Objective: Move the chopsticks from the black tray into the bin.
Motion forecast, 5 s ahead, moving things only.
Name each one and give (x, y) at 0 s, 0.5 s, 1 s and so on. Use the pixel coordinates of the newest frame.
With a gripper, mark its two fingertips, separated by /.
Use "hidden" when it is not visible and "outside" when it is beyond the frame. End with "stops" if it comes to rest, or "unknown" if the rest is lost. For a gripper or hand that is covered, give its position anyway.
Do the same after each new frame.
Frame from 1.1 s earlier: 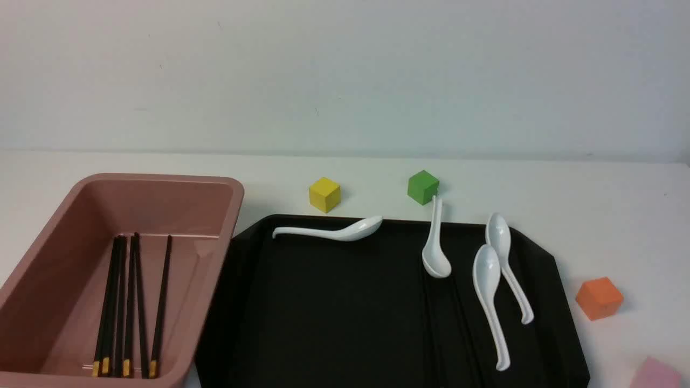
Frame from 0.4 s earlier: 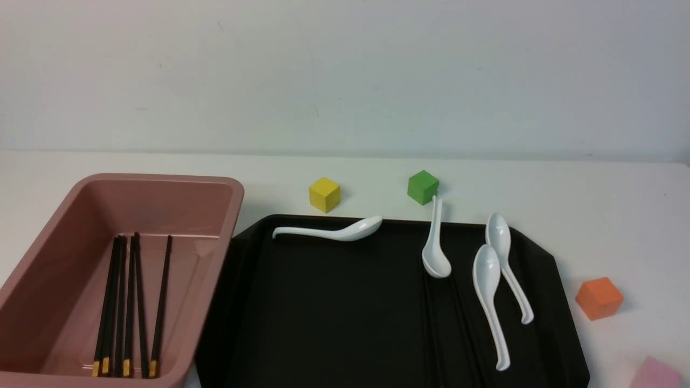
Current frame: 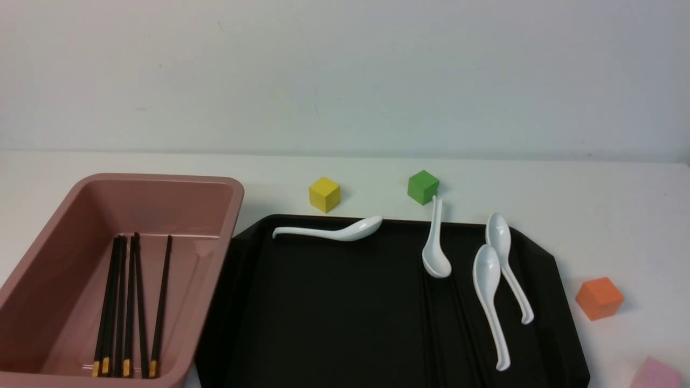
black chopstick with gold band: (432, 330) (432, 330) (432, 330) (432, 330) (430, 330) (381, 313) (156, 199) (148, 263) (142, 305) stops
robot's right gripper: outside outside outside outside (422, 384)/(455, 381) outside (150, 252)/(165, 250) (135, 300)/(160, 294) (378, 199)/(379, 198) (624, 330)/(625, 329) (639, 363)/(640, 360)

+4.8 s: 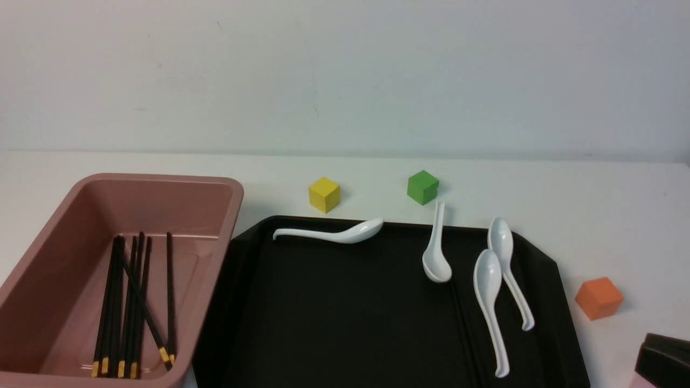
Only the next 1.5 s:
robot's right gripper: (641, 354)/(642, 352) (635, 372)/(637, 369) outside outside

